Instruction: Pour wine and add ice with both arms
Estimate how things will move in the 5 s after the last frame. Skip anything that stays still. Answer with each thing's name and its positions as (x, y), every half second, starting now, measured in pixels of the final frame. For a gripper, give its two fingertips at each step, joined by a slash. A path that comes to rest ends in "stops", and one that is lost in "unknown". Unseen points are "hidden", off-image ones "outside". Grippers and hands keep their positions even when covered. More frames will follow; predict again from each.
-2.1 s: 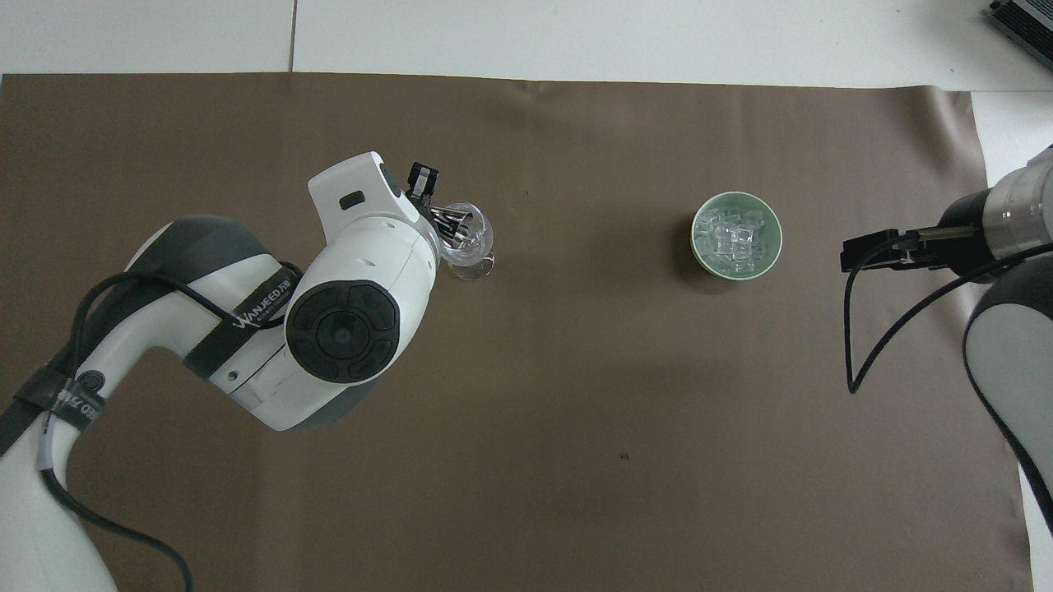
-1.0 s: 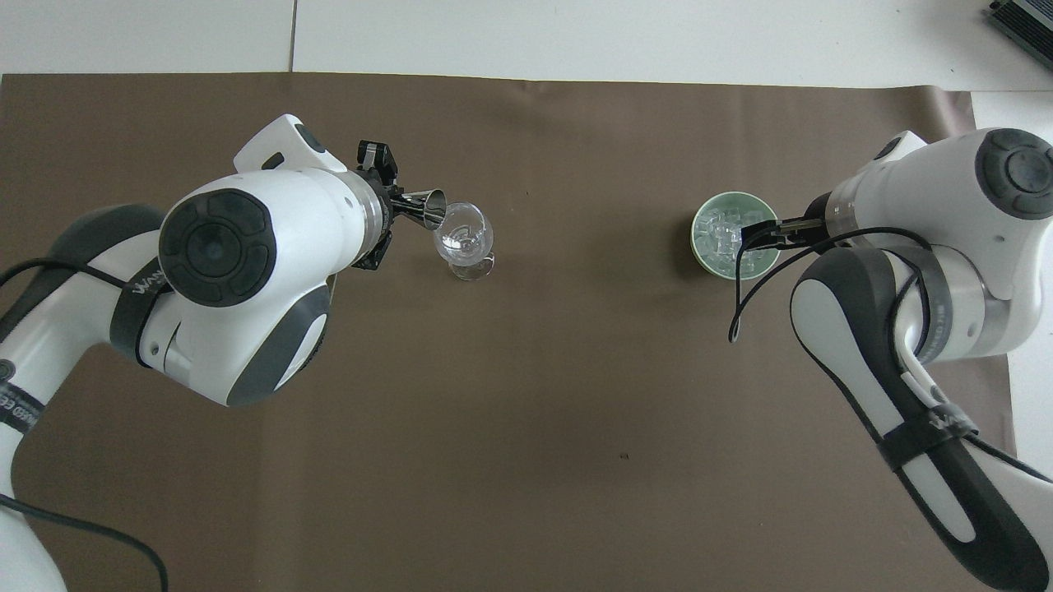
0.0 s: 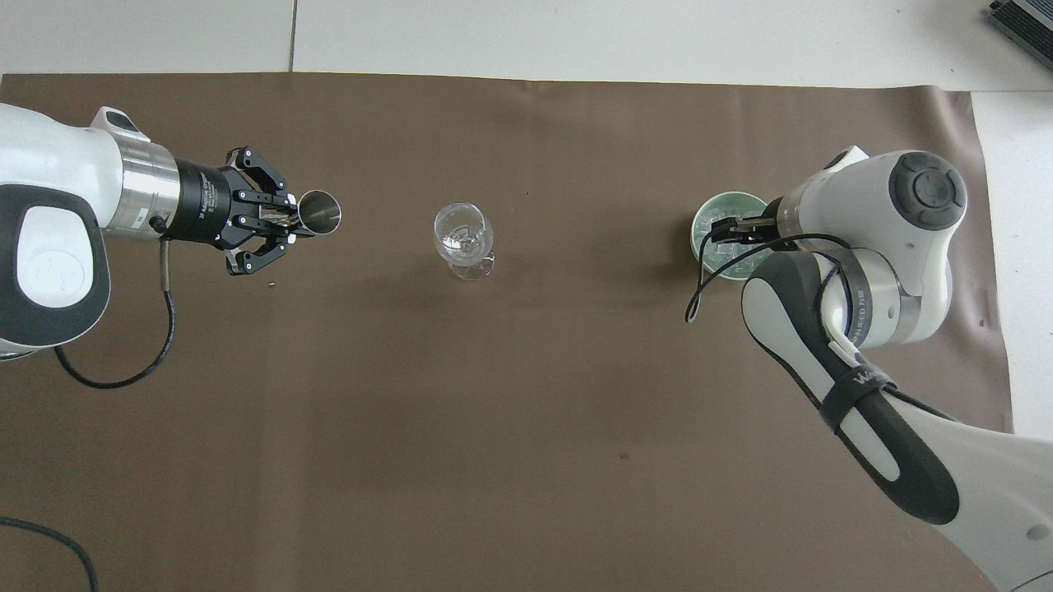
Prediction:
steel jigger: (316, 215) (266, 240) (225, 249) (205, 243) (201, 236) (206, 238) (210, 234) (216, 239) (221, 245) (223, 250) (224, 253)
robot's left gripper: (306, 213)/(307, 230) (261, 238)/(261, 254) (236, 255)/(238, 270) (222, 238)/(227, 251) (211, 228)/(218, 239) (216, 232)/(224, 242) (221, 226)/(228, 236) (227, 233)/(235, 242) (233, 237)/(241, 246) (231, 235)/(243, 248) (211, 226)/(246, 265)
robot's right gripper: (769, 235)/(719, 235) (759, 237)/(722, 237) (747, 236)/(731, 236) (751, 226)/(735, 226) (714, 193)/(696, 195) (644, 189)/(626, 194) (557, 212)/(537, 216) (498, 237)/(477, 239) (486, 240)/(465, 241) (478, 221)/(459, 222) (475, 221)/(456, 222)

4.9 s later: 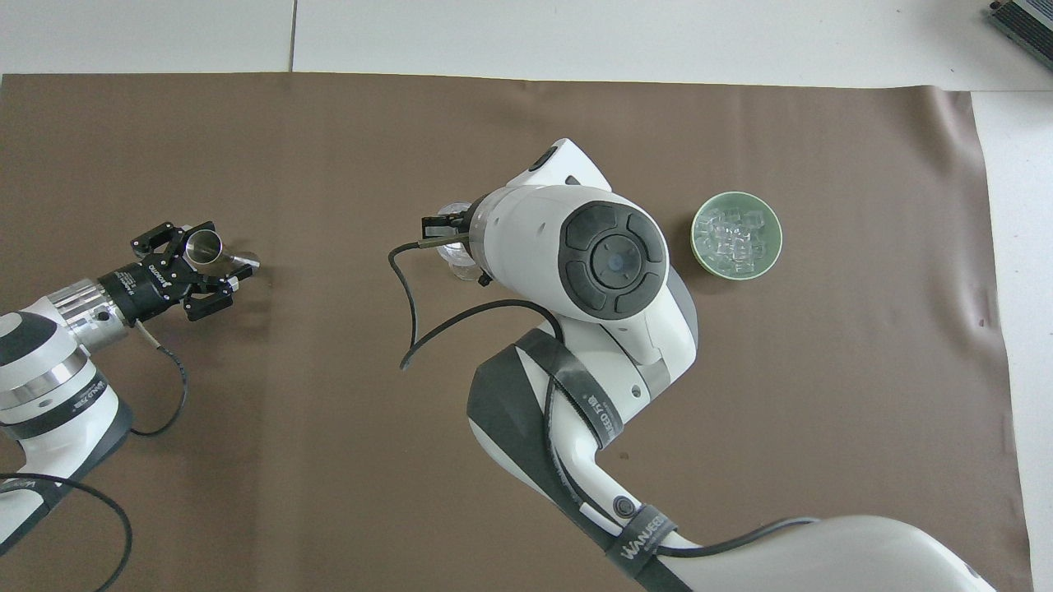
robot's left gripper: (211, 226)/(246, 265) (202, 231)/(237, 274) (135, 256)/(163, 310) (70, 277)/(87, 340) (31, 258)/(40, 330) outside (28, 183)/outside (77, 201)/(3, 252) (136, 252)/(42, 267) (116, 271)/(21, 271) (113, 264)/(19, 263)
robot's right gripper: (477, 220)/(457, 221) (469, 225)/(449, 225) (471, 221)/(452, 223) (474, 221)/(450, 223) (475, 212)/(449, 214) (565, 175)/(529, 180) (748, 198)/(676, 209) (856, 215)/(770, 222) (975, 262)/(878, 276) outside/(968, 351) outside/(960, 330)

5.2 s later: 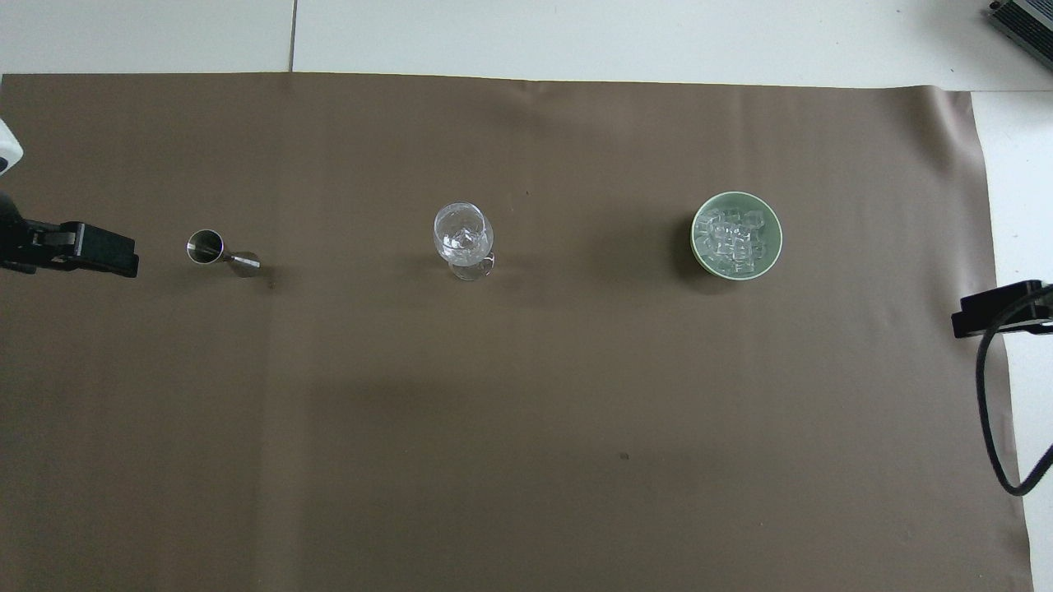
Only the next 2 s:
robot's left gripper: (128, 265)/(34, 262) (115, 264)/(21, 263) (115, 263)/(21, 261) (112, 256)/(20, 257) (86, 258)/outside

